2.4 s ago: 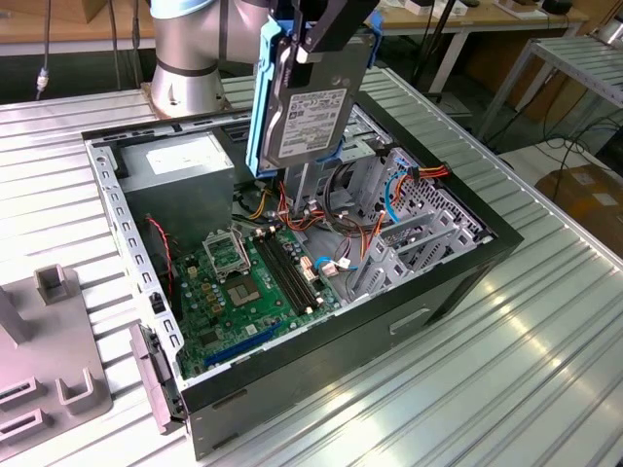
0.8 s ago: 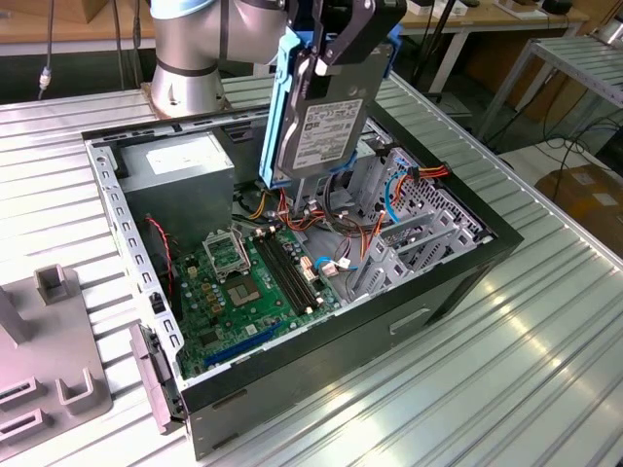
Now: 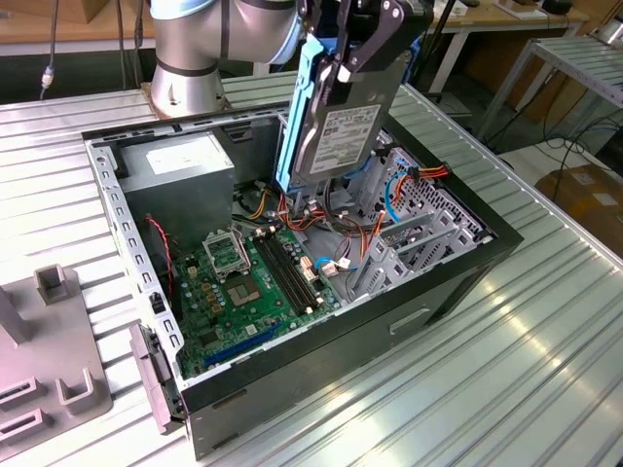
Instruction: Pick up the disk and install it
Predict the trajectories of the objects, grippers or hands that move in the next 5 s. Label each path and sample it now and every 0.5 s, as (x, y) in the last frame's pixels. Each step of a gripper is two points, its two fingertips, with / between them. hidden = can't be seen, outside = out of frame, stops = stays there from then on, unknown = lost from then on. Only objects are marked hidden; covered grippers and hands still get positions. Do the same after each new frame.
hard disk in blue caddy: (345, 113) (352, 114) (360, 117) (369, 122) (378, 129) (387, 135) (396, 140) (401, 142) (406, 143) (411, 145) (416, 147)
gripper: (320, 82)/(336, 100) (328, 83)/(344, 101) (337, 88)/(354, 106) (345, 93)/(362, 111) (357, 101)/(375, 120) (367, 106)/(385, 126) (378, 112)/(396, 131) (384, 114)/(403, 133) (392, 114)/(410, 133) stops

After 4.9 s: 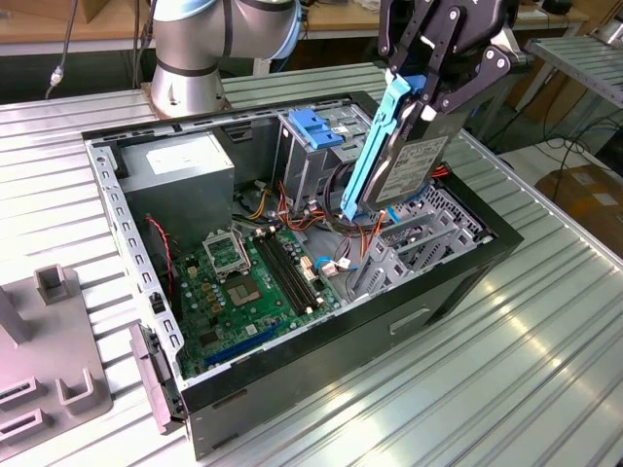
hard disk in blue caddy: (415, 146) (422, 150) (429, 155) (436, 159) (442, 164) (445, 168) (447, 173) (448, 177) (447, 179) (446, 181) (445, 184)
gripper: (392, 114)/(411, 133) (405, 119)/(424, 137) (412, 122)/(430, 140) (424, 126)/(442, 143) (429, 131)/(446, 148) (434, 138)/(452, 155) (435, 143)/(453, 160) (435, 145)/(452, 162) (434, 148)/(451, 165) (433, 151)/(451, 169) (433, 154)/(451, 171)

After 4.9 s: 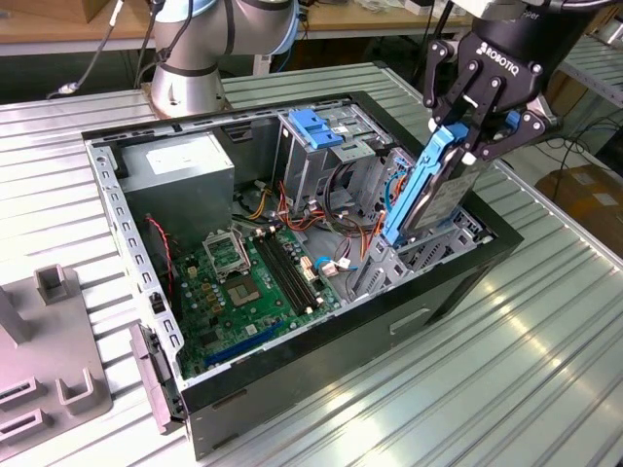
hard disk in blue caddy: (445, 184) (444, 186) (443, 188) (442, 191) (440, 194) (438, 198) (436, 201) (434, 204) (433, 207) (431, 210) (429, 213)
gripper: (433, 154)/(451, 171) (433, 156)/(450, 173) (432, 159)/(449, 176) (431, 161)/(448, 178) (429, 165)/(446, 182) (428, 169)/(444, 186) (426, 172)/(443, 189) (425, 176)/(441, 193) (423, 179)/(439, 196) (422, 183)/(438, 200) (420, 186)/(436, 203)

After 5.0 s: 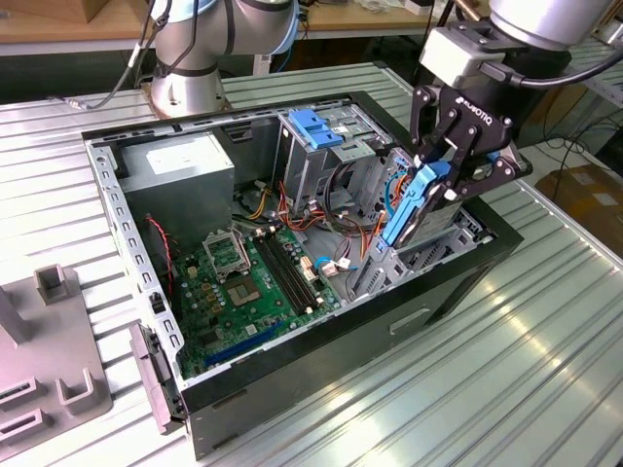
hard disk in blue caddy: (429, 213) (428, 216) (426, 219) (424, 222) (422, 225) (420, 228) (419, 232) stops
gripper: (420, 186)/(436, 203) (419, 190)/(434, 206) (417, 193)/(433, 210) (416, 197)/(431, 213) (413, 202)/(428, 219) (412, 206)/(426, 223) (410, 210)/(424, 227) (410, 210)/(424, 227) (409, 211)/(424, 228) stops

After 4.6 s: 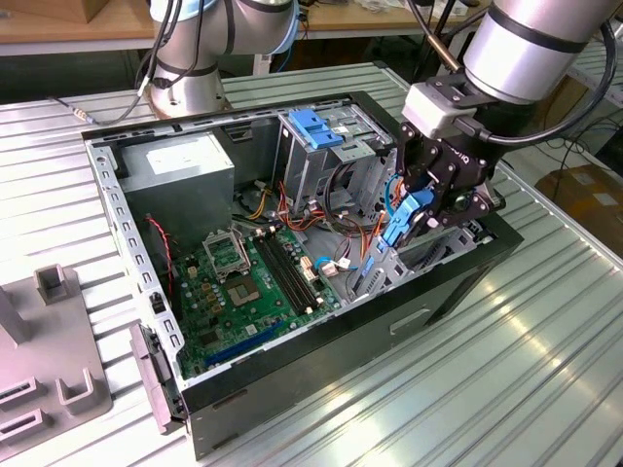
hard disk in blue caddy: (418, 233) (416, 236) (416, 237) (416, 237) (416, 237) (413, 241) (410, 247) (406, 252) (403, 257) stops

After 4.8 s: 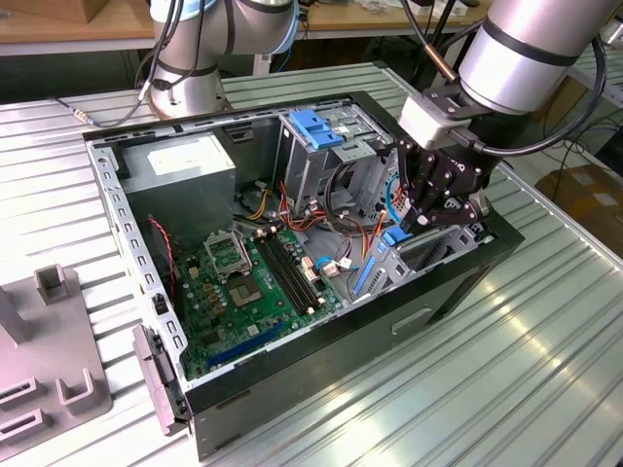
gripper: (413, 224)/(414, 225) (413, 224)/(414, 225) (413, 224)/(414, 225) (415, 224)/(416, 225) (423, 220)/(424, 221) (431, 214)/(432, 215) (438, 212)/(439, 213) (450, 213)/(451, 214) (459, 211)/(460, 212) (467, 206)/(468, 207) (473, 200)/(474, 201)

